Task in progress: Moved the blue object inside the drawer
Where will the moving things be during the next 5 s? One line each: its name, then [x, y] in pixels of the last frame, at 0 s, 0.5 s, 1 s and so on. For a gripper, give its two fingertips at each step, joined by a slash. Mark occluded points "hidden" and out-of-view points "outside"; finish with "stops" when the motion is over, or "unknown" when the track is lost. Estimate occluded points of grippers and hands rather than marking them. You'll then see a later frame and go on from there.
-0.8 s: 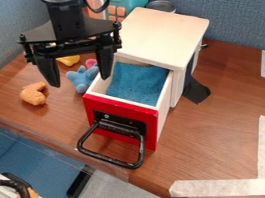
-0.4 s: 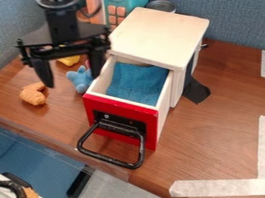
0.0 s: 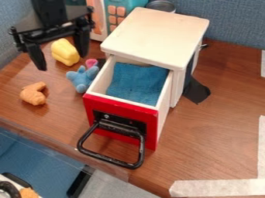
blue plush mouse: [86, 77] [86, 77] [86, 77] [86, 77] [86, 77] [86, 76] [86, 74] [86, 69] [80, 49] [91, 47] [112, 58]
black robot gripper: [43, 70]/[84, 57] [40, 59]/[73, 43] [44, 59]/[71, 42] [54, 67]/[78, 51] [63, 74]/[83, 59] [71, 80]/[84, 68] [75, 80]/[84, 71] [74, 73]/[81, 66] [66, 51]/[72, 46] [74, 47]/[81, 42] [95, 57]/[102, 52]

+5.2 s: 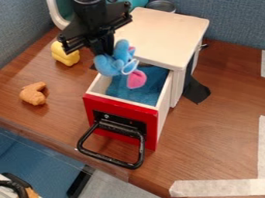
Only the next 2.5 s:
blue plush mouse: [119, 62] [129, 79] [132, 89] [129, 90] stops
black robot gripper: [102, 61]/[110, 56] [108, 75]/[123, 66] [103, 82]/[131, 67] [68, 77]/[108, 63] [50, 88]/[95, 79] [56, 114]/[103, 115]

